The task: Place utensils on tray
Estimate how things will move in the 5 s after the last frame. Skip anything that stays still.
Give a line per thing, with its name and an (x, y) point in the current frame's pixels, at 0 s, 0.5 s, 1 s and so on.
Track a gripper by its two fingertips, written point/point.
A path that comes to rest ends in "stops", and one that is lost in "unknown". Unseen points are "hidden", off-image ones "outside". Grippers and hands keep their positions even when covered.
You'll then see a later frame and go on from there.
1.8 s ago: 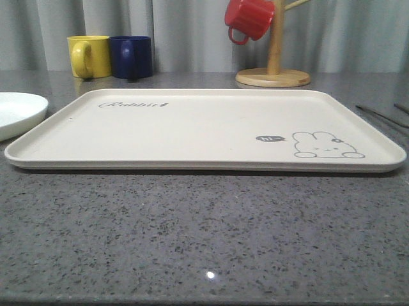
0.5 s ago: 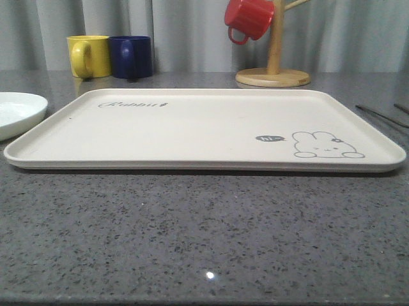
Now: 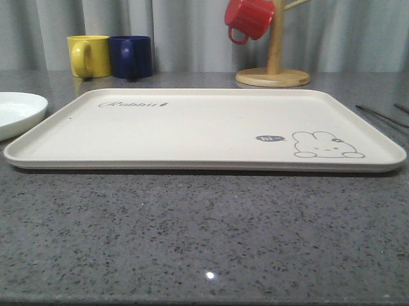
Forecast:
white plate: (18, 115) (18, 115) (18, 115) (18, 115) (18, 115) (16, 109) (22, 73) (83, 70) (143, 102) (148, 117) (149, 120)
robot's left gripper: outside outside outside outside outside outside outside (24, 46)/(25, 46) (99, 92)/(100, 91) (97, 104)/(108, 102) (87, 29)/(104, 25)

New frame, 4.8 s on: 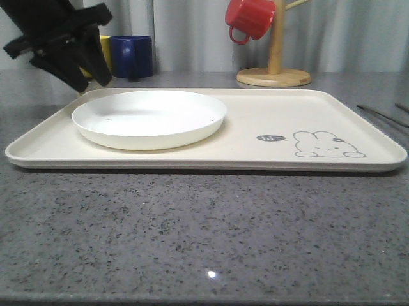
robot's left gripper: (97, 82)/(114, 78) outside outside outside outside stops
robot's right gripper: outside outside outside outside outside outside outside outside (397, 101)/outside (391, 122)/outside (400, 128)/outside

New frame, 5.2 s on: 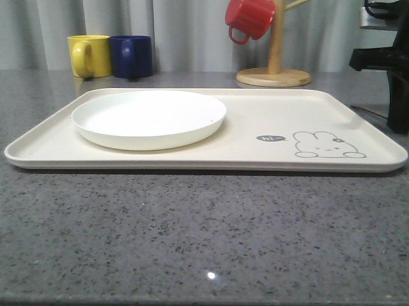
metal fork: (385, 118) (344, 83) (295, 103) (269, 127) stops
pair of metal chopsticks: hidden (403, 108) (403, 108) (403, 108) (403, 108) (403, 108) (403, 108) (403, 108) (402, 108) (400, 104) (375, 77)
robot's right gripper: (404, 128)/outside (370, 63)/(376, 63) (274, 105)/(279, 106) (263, 115)/(267, 116) (254, 119)/(270, 122) (279, 79)/(308, 82) outside outside outside outside (397, 67)/(408, 68)

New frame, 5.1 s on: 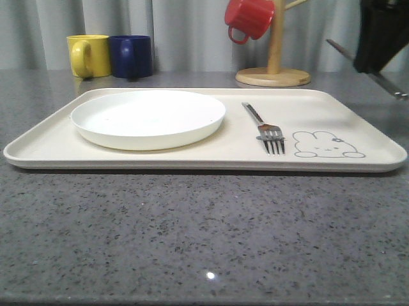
pair of metal chopsticks: (369, 71) (300, 113) (292, 124) (289, 128) stops
metal spoon: hidden hidden hidden hidden hidden hidden hidden hidden hidden (390, 55) (349, 110)
robot's right gripper: (365, 67)/(376, 68) (296, 107)/(306, 108) (288, 118)/(302, 120) (295, 97)/(322, 100) outside outside outside outside outside (382, 56)/(388, 57) (326, 105)/(331, 106)

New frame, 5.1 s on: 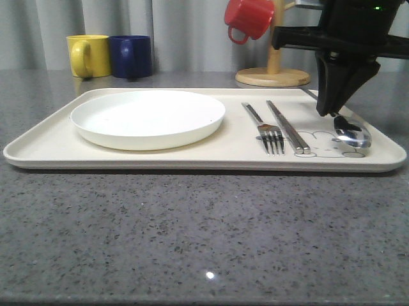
metal spoon: (341, 121) (334, 133) stops
robot's right gripper: (326, 110)/(331, 110) (314, 118)/(341, 120) (362, 36)/(398, 35) outside outside outside outside outside outside outside outside

